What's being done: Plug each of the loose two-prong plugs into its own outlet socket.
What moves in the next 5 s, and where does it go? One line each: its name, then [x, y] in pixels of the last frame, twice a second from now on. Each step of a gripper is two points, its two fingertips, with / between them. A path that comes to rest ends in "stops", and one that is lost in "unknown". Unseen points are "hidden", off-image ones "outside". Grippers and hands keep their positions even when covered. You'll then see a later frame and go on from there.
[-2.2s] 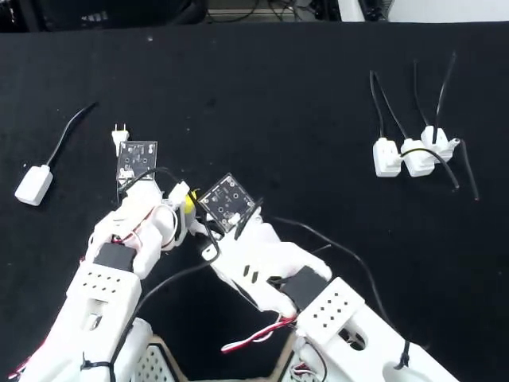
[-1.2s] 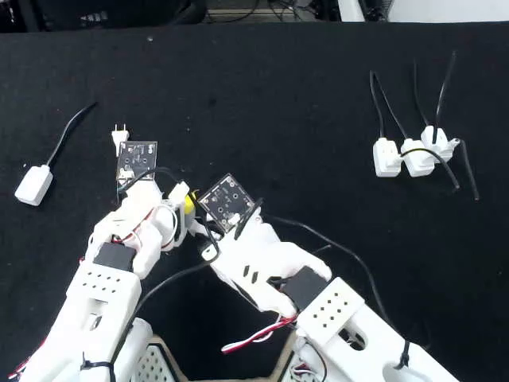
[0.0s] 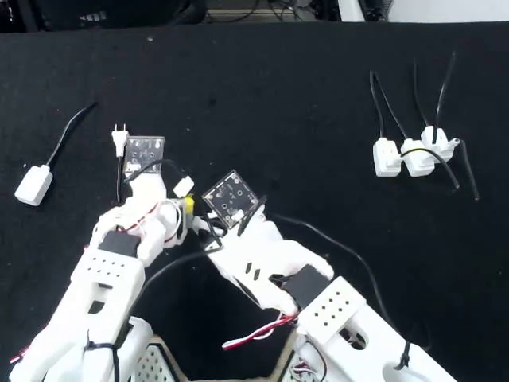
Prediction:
white two-prong plug with black cord: [240, 224] hidden hidden hidden hidden [251, 213] [262, 210] [249, 204] [252, 208] [252, 211] [249, 215]
left gripper: [169, 199]/[192, 197] [140, 189]/[164, 185] [131, 196]/[156, 189] [132, 194]/[157, 188] stops
right gripper: [229, 225]/[237, 216] [241, 216]/[250, 208] [252, 212]/[262, 205] [251, 213]/[261, 206] [251, 215]/[260, 207] [250, 216]/[259, 208] [261, 215]/[270, 207] [248, 208]/[258, 201] [252, 212]/[261, 205] [251, 216]/[261, 208] [248, 220]/[257, 211]

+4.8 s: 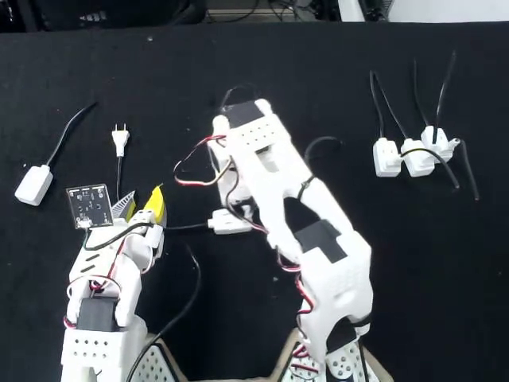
white outlet socket with black cord: [224, 222] [222, 226] [217, 227] [228, 221] [236, 230] [244, 243] [245, 250] [238, 248] [230, 245] [239, 253] [239, 253]
white two-prong plug with black cord: [249, 213] [248, 216] [250, 220] [270, 217] [281, 227] [289, 241] [287, 244] [270, 231] [257, 223] [275, 250] [283, 255]
right gripper: [248, 218]/[258, 210] [247, 222]/[256, 213] [250, 225]/[257, 216] [270, 223]/[277, 213] [281, 233]/[288, 223] [289, 246]/[296, 236] [287, 249]/[294, 239] [270, 235]/[277, 226] [257, 228]/[264, 219] [274, 255]/[282, 245] [280, 259]/[288, 250]

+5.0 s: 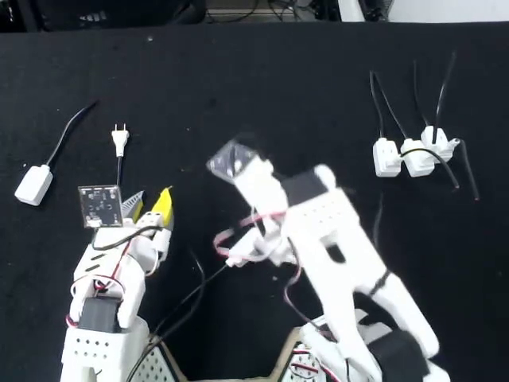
white outlet socket with black cord: [239, 253] [239, 253] [239, 253] [239, 253] [239, 253] [239, 253] [239, 253] [233, 234] stops
white two-prong plug with black cord: [283, 255] hidden hidden hidden [326, 231] [325, 223] [331, 220] [331, 220] [331, 220] [331, 220] [317, 223]
left gripper: [144, 191]/[168, 188] [163, 205]/[188, 208] [169, 215]/[191, 218] [169, 215]/[191, 218] [171, 216]/[193, 220] [203, 238]/[223, 246] [229, 251]/[247, 264] [207, 223]/[225, 232] [211, 221]/[230, 231] [196, 229]/[214, 237] [192, 224]/[212, 232]
right gripper: [280, 259]/[288, 250] [282, 263]/[290, 253] [280, 264]/[288, 255] [282, 267]/[289, 258] [321, 234]/[331, 228] [321, 223]/[333, 221] [327, 220]/[339, 219] [327, 220]/[339, 219] [327, 220]/[339, 219] [327, 220]/[339, 219] [313, 224]/[324, 221]

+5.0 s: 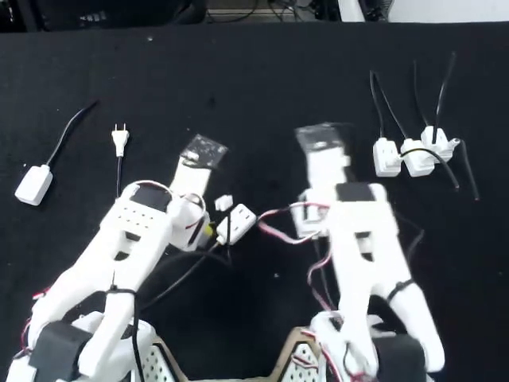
left gripper: [192, 224]/[212, 232] [186, 215]/[208, 223] [180, 206]/[205, 215] [174, 197]/[202, 207] [178, 203]/[205, 211] [177, 203]/[206, 210] [173, 199]/[204, 206] [172, 196]/[205, 202] [183, 198]/[216, 204] [177, 199]/[210, 205] [177, 198]/[209, 204]
right gripper: [313, 224]/[324, 221] [283, 226]/[294, 221] [254, 228]/[263, 221] [224, 230]/[232, 220] [224, 231]/[232, 221] [225, 232]/[233, 223] [227, 235]/[235, 225] [228, 237]/[236, 227] stops

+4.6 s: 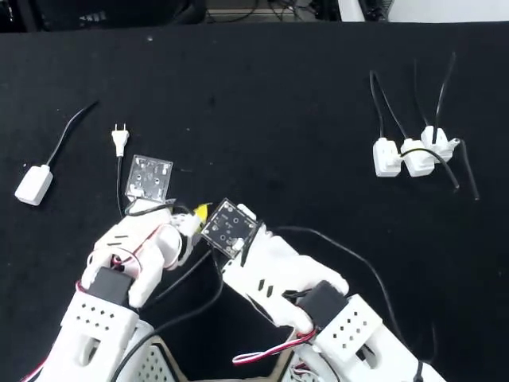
white two-prong plug with black cord: hidden hidden hidden [254, 239] hidden hidden hidden hidden hidden [254, 215] [255, 212]
left gripper: [175, 199]/[208, 205] [177, 198]/[209, 204] [179, 197]/[211, 203] [180, 196]/[212, 202] [180, 196]/[212, 201] [180, 198]/[211, 203] [180, 204]/[210, 209] [179, 210]/[209, 215] [171, 215]/[199, 218] [150, 216]/[177, 217] [142, 216]/[168, 216]
right gripper: [229, 240]/[237, 230] [232, 238]/[240, 228] [236, 236]/[244, 227] [239, 235]/[247, 225] [241, 233]/[249, 223] [243, 230]/[251, 221] [247, 227]/[255, 217] [248, 223]/[256, 214] [249, 221]/[257, 211] [251, 219]/[259, 210] [253, 217]/[261, 207]

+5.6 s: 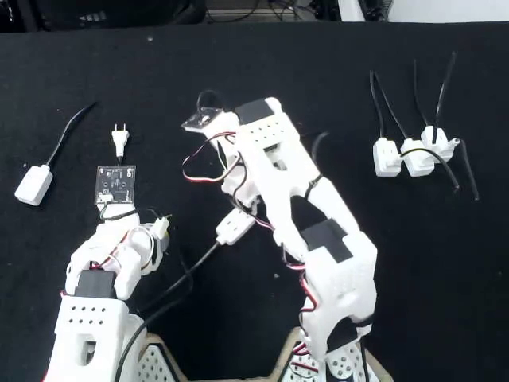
white two-prong plug with black cord: [256, 208] [257, 204] hidden hidden [277, 217] [277, 218] [276, 220] [273, 219] [273, 219] [272, 219] hidden
right gripper: [254, 213]/[262, 203] [256, 209]/[264, 199] [266, 203]/[274, 194] [273, 210]/[281, 201] [273, 222]/[281, 212] [273, 223]/[281, 214] [272, 224]/[280, 215] [269, 224]/[277, 215] stops

